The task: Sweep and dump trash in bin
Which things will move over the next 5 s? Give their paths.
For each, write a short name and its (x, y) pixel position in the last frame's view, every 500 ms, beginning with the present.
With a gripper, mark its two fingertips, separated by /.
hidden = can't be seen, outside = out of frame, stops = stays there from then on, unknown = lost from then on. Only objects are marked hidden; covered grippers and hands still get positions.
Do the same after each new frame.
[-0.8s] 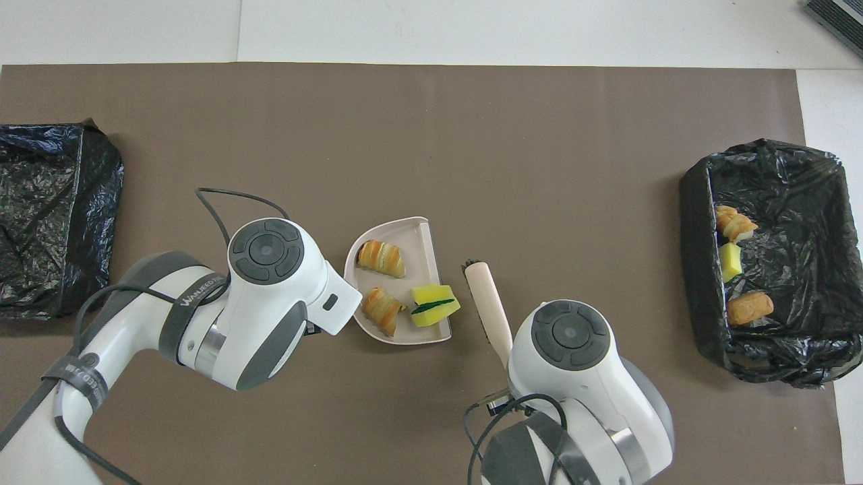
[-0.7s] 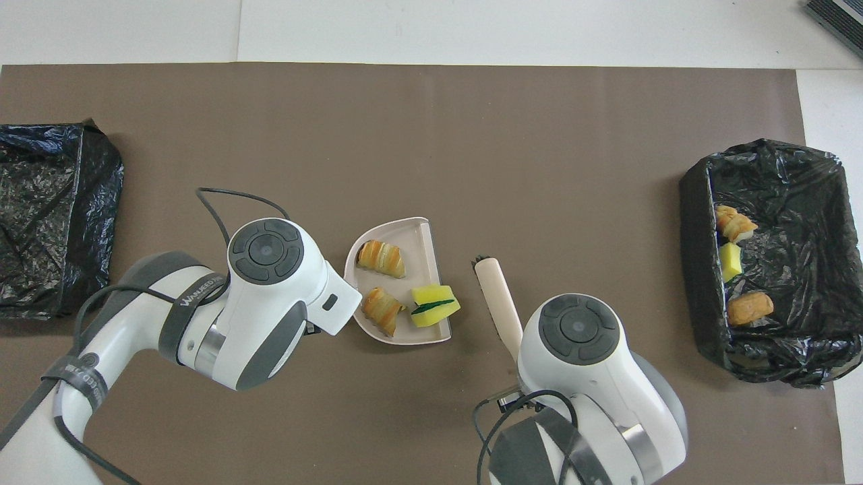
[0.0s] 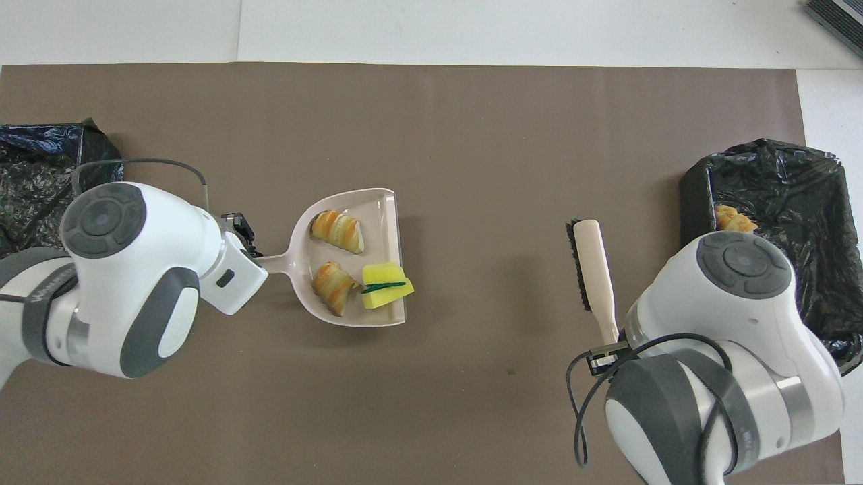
beige dustpan: (333, 259) (149, 230) (11, 218) (3, 213) hidden hidden hidden (143, 198) (236, 195) (354, 187) (408, 186)
beige hand brush: (605, 321) (523, 357) (443, 386) (436, 392) (433, 386) stops
striped croissant piece: (337, 230) (162, 201) (7, 194) hidden hidden (41, 214) (40, 213) hidden hidden (40, 213) (40, 213)
golden croissant piece: (333, 287) (154, 265) (0, 264) hidden hidden hidden hidden hidden hidden hidden hidden
yellow-green sponge piece: (383, 276) (190, 253) (27, 247) (0, 232) hidden (22, 246) (20, 249) (20, 249) hidden (20, 249) (20, 249)
yellow-green sponge piece: (388, 292) (200, 275) (40, 268) (2, 255) (5, 271) (23, 275) (23, 278) (23, 278) hidden (23, 278) (23, 278)
robot's left gripper: (251, 272)/(250, 254) (54, 249)/(54, 229) outside outside outside outside outside outside (165, 244)/(154, 226) (336, 245)/(319, 239) (408, 235)/(390, 235)
robot's right gripper: (627, 368)/(611, 371) (537, 408)/(520, 409) (454, 436)/(439, 437) (454, 443)/(439, 444) (447, 433)/(432, 434) (448, 429)/(427, 430) (483, 378)/(430, 380) (574, 299)/(518, 296) (702, 228)/(642, 223) (846, 219)/(772, 215) (853, 234)/(779, 232)

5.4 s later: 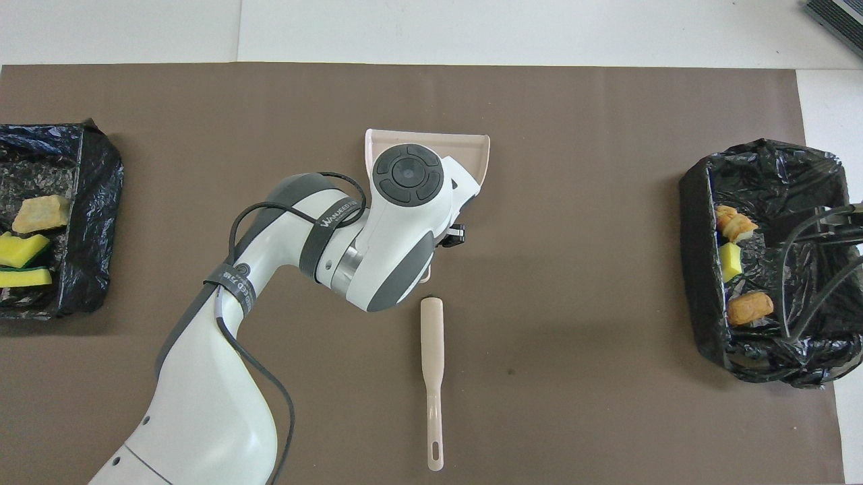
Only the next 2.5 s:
robot's left gripper: (432, 241)/(415, 240) (446, 236)/(400, 234) (332, 238)/(274, 239) (140, 276)/(68, 268) (47, 260)/outside (50, 255)/outside

